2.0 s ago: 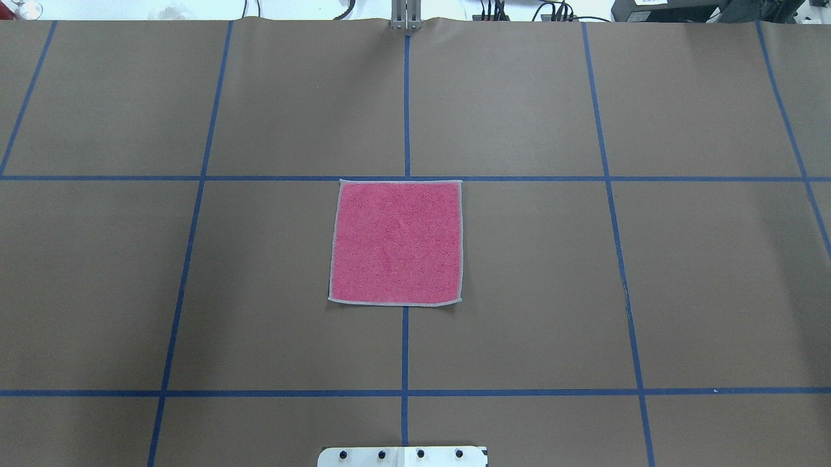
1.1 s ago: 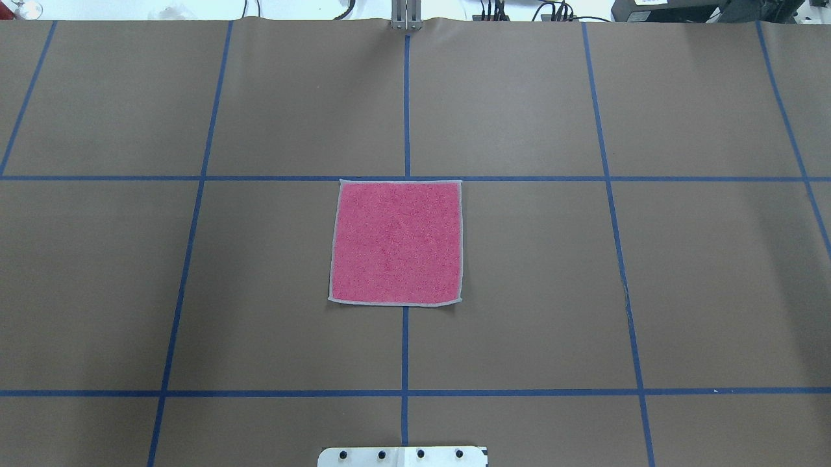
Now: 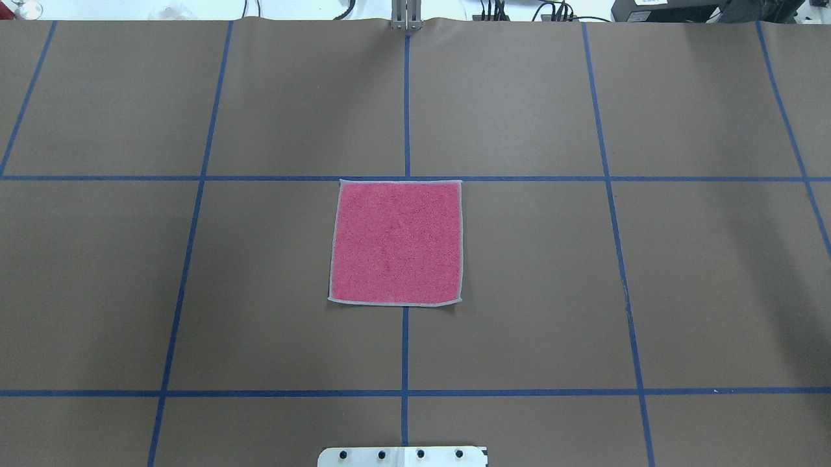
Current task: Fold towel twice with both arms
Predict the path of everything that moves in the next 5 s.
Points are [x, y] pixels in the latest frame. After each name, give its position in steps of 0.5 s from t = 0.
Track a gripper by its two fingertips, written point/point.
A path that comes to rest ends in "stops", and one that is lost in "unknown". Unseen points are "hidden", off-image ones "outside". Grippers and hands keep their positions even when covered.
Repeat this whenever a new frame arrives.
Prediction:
robot's left gripper: outside outside/[5, 124] [73, 160]/[116, 155] [178, 197]/[219, 179] [266, 229]/[303, 200] [322, 257]/[356, 228] [325, 273]/[360, 246] [320, 286]/[355, 260] [320, 290]/[355, 266] [325, 292]/[356, 271] [330, 293]/[355, 277]
robot's right gripper: outside [820, 146]/outside [702, 159]/[749, 173] [586, 174]/[630, 199] [502, 198]/[536, 235] [465, 215]/[495, 254] [462, 226]/[494, 264] stops

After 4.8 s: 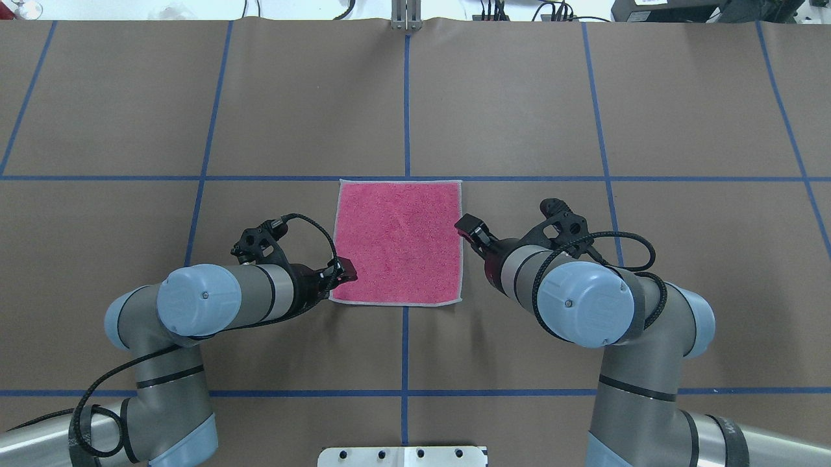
pink and grey towel: [397, 243] [397, 243] [397, 243] [397, 243] [397, 243] [397, 243] [397, 243] [398, 243] [400, 253] [402, 274] [403, 271]
robot's left gripper: [329, 292]/[355, 274] [332, 296]/[357, 280] [338, 299]/[357, 286] [348, 290]/[348, 290] [348, 290]/[348, 290] [349, 289]/[349, 289] [348, 289]/[349, 288] [349, 288]/[350, 288] [342, 292]/[342, 292] [341, 309]/[341, 309] [350, 309]/[350, 309]
robot's right gripper: [463, 230]/[496, 268] [464, 230]/[497, 268] [464, 232]/[497, 269] [458, 247]/[492, 282] [453, 269]/[484, 301] [450, 284]/[476, 310] [453, 294]/[460, 302] [455, 296]/[455, 296] [459, 292]/[459, 292] [464, 314]/[464, 314] [466, 293]/[467, 293]

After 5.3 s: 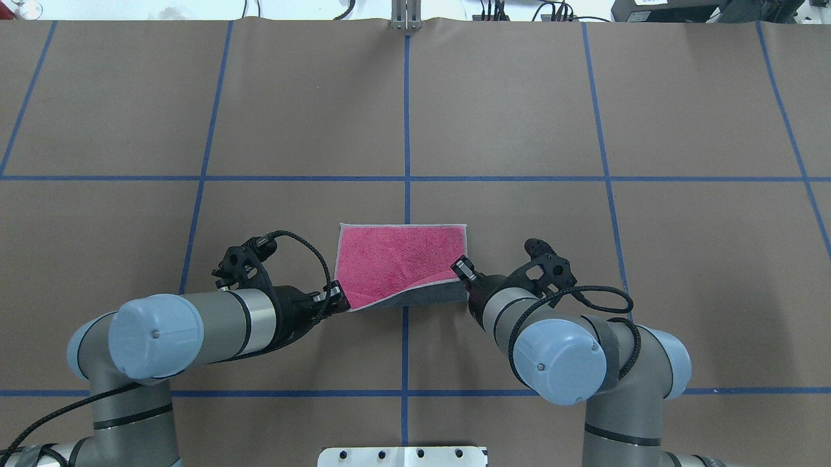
robot's left gripper: [348, 302]/[348, 302] [353, 278]/[354, 278] [356, 257]/[356, 257] [352, 244]/[352, 244] [356, 242]/[357, 242] [353, 240]/[354, 240] [354, 238]/[354, 237] [341, 245]/[366, 228] [332, 249]/[371, 227] [318, 260]/[358, 239] [315, 270]/[354, 248]
robot's right gripper: [465, 274]/[465, 274] [468, 257]/[468, 257] [468, 256]/[468, 256] [468, 249]/[468, 249] [461, 238]/[461, 238] [463, 231]/[463, 231] [462, 228]/[462, 228] [455, 217]/[465, 227] [452, 193]/[488, 223] [495, 175]/[540, 194] [581, 156]/[629, 159]

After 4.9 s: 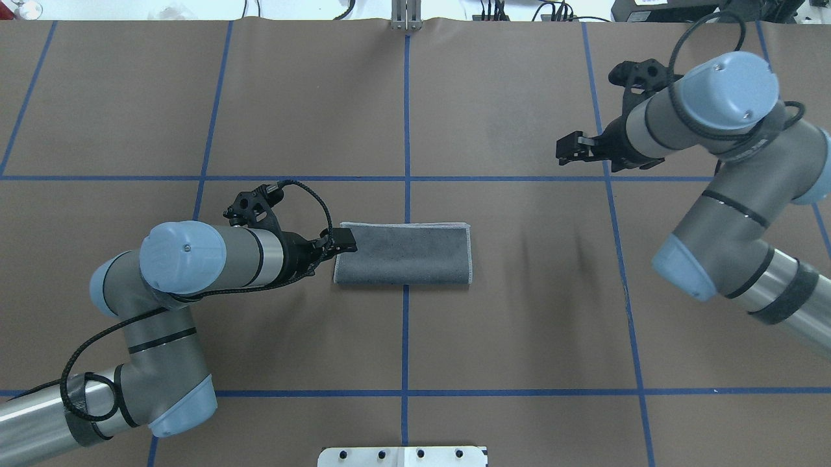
pink and grey towel: [403, 254] [403, 254] [403, 254] [403, 254] [403, 254] [405, 254] [407, 253] [408, 253] [405, 253] [383, 250] [349, 249]
robot's left gripper: [315, 269]/[354, 247] [321, 275]/[353, 254] [327, 275]/[354, 259] [329, 277]/[355, 260] [332, 278]/[354, 263] [338, 279]/[353, 269] [339, 278]/[351, 270] [341, 276]/[347, 272] [341, 269]/[342, 269] [317, 255]/[318, 255] [275, 245]/[275, 245]
robot's right gripper: [562, 160]/[610, 166] [663, 136]/[710, 129] [765, 110]/[810, 100] outside outside stops

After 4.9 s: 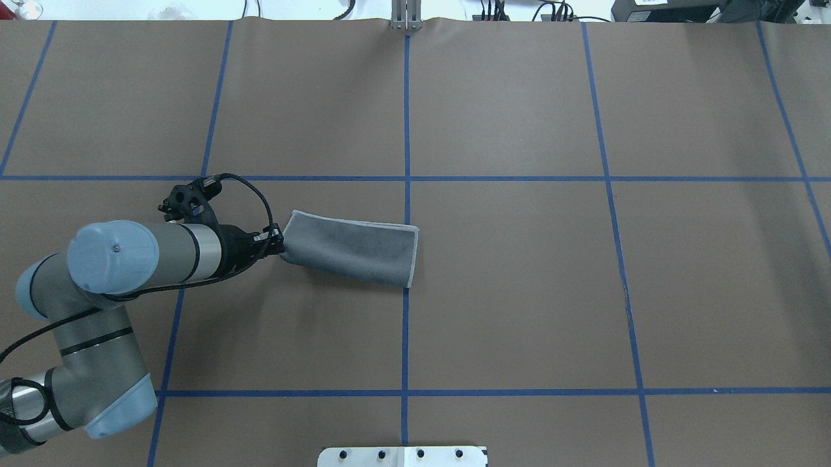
pink and grey towel: [351, 249] [343, 249] [353, 247] [367, 246] [377, 248] stops
robot's left gripper: [281, 247]/[282, 247] [277, 242]/[277, 242] [316, 233]/[316, 232] [360, 230]/[360, 229] [393, 250]/[393, 250] [405, 254]/[406, 253] [389, 259]/[418, 248] [347, 242]/[393, 232] [219, 205]/[270, 210] [7, 159]/[62, 178] outside

